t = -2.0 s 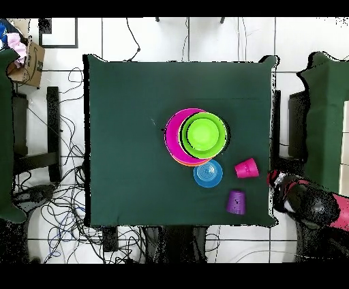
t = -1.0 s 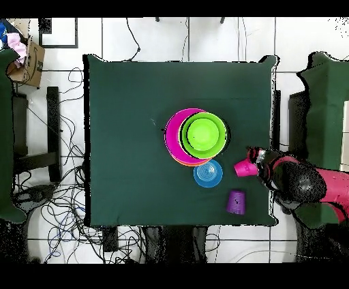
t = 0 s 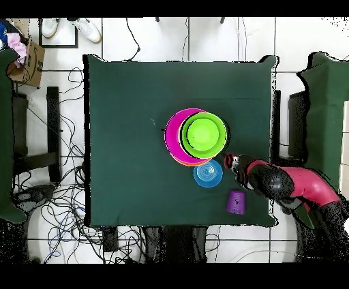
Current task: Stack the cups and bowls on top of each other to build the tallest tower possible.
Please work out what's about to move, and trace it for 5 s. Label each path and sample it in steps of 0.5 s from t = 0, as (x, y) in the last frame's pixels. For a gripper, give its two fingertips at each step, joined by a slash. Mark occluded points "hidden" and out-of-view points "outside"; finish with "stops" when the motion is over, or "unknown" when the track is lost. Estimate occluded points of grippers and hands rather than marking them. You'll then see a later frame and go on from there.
gripper: (225, 153)/(234, 155) (229, 152)/(238, 154) (233, 149)/(243, 151) (242, 149)/(252, 151) (251, 154)/(261, 155) (251, 155)/(260, 156) (248, 155)/(258, 156) (247, 154)/(256, 155) (244, 153)/(253, 154) (241, 154)/(250, 155) (241, 154)/(250, 155)

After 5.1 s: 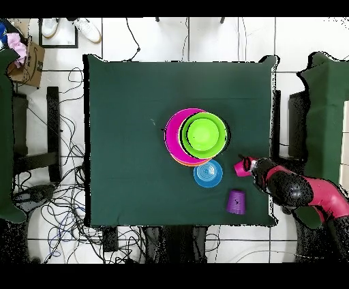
pink plastic cup: (246, 167) (246, 167) (246, 167) (246, 167) (245, 169) (242, 174) stops
gripper: (241, 154)/(250, 155) (242, 154)/(251, 155) (245, 155)/(254, 156) (252, 156)/(261, 156) (252, 160)/(261, 161) (251, 167)/(260, 168) (253, 170)/(262, 171) (261, 182)/(271, 183) (269, 190)/(279, 192) (268, 186)/(278, 190) (261, 188)/(270, 192)

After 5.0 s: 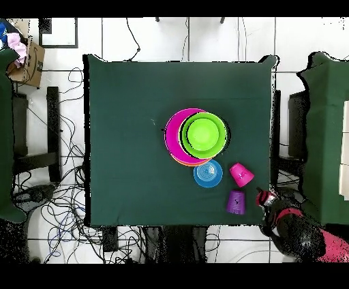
gripper: (261, 188)/(270, 192) (246, 187)/(255, 192) (235, 181)/(243, 186) (231, 181)/(238, 187) (230, 182)/(237, 187) (239, 185)/(245, 191) (243, 185)/(250, 191) (237, 182)/(244, 188) (233, 181)/(240, 186) stops

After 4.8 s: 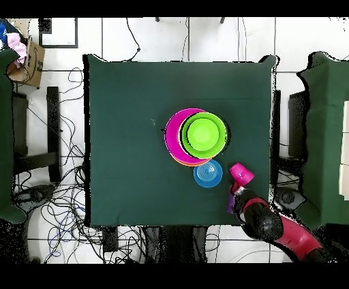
pink plastic cup: (242, 174) (242, 174) (243, 173) (244, 171) (245, 168) (246, 165) stops
gripper: (232, 180)/(238, 186) (234, 181)/(240, 186) (238, 181)/(245, 186) (241, 180)/(247, 186) (245, 176)/(252, 182) (257, 173)/(263, 179) (256, 165)/(263, 171) (246, 154)/(253, 159) (243, 146)/(250, 149) (244, 154)/(252, 156) (237, 173)/(244, 173)

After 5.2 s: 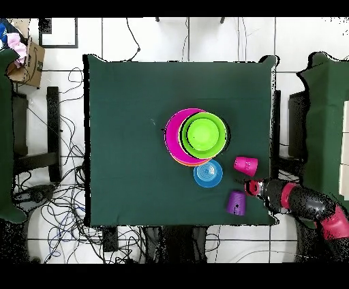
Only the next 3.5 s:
gripper: (235, 179)/(242, 178) (241, 175)/(247, 174) (253, 168)/(259, 169) (257, 163)/(263, 165) (254, 162)/(259, 163) (251, 162)/(256, 163) (249, 162)/(254, 163) (247, 162)/(252, 163)

